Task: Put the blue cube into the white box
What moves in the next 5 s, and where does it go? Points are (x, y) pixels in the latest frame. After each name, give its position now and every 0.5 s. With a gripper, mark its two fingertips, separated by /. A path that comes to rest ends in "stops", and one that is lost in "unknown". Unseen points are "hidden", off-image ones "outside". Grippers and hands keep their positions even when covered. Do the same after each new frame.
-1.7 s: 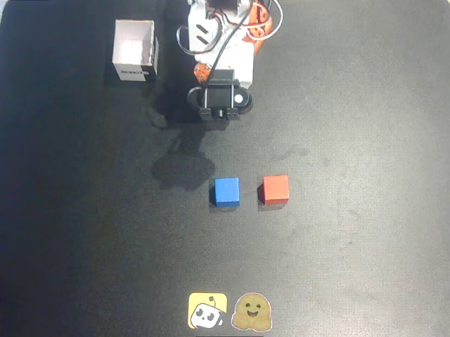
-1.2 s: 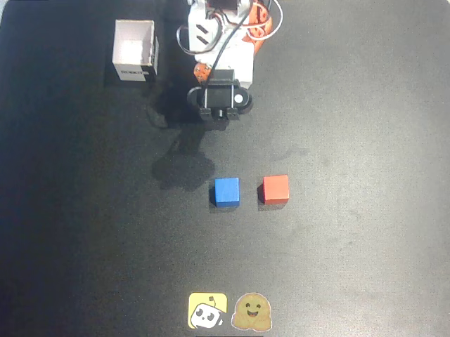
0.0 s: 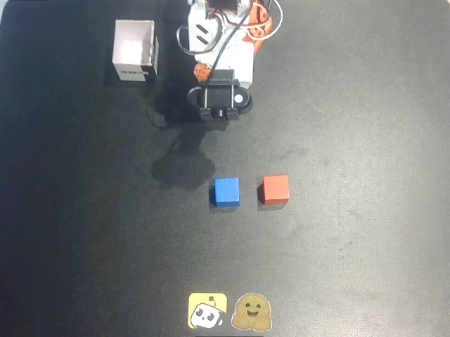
blue cube: (227, 192) (227, 192) (227, 192) (227, 192) (227, 192) hidden (227, 192) (227, 192) (227, 192) (231, 189) (202, 172)
gripper: (220, 121)/(220, 121) (220, 121)/(220, 121) (219, 125)/(219, 125) (211, 155)/(211, 155) (222, 193)/(222, 193) (232, 197)/(231, 177) (237, 202)/(235, 175) (239, 203)/(236, 172) (241, 206)/(237, 174) (238, 205)/(237, 188) (225, 196)/(224, 178)

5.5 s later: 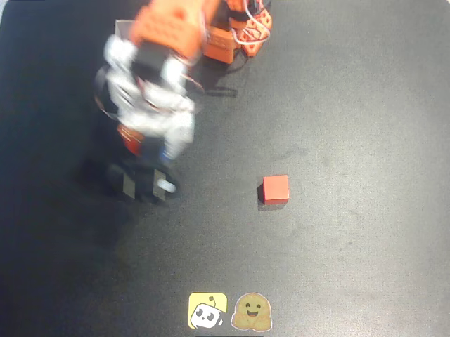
blue cube: (156, 150) (109, 83) (109, 37) (124, 37) (124, 34) (124, 29) (124, 36) (128, 42) (131, 46) hidden (131, 46)
gripper: (154, 168)/(158, 151) (99, 88)/(110, 73) (106, 44)/(120, 34) (123, 50)/(139, 40) (123, 43)/(139, 34) (123, 37)/(139, 29) (119, 40)/(137, 30) (111, 37)/(114, 35) (86, 78)/(86, 78) (171, 148)/(171, 148) (221, 136)/(221, 136)

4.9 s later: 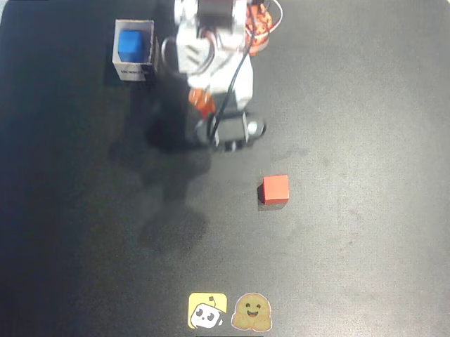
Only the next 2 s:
gripper: (217, 141)/(217, 141) (223, 122)/(223, 122) stops

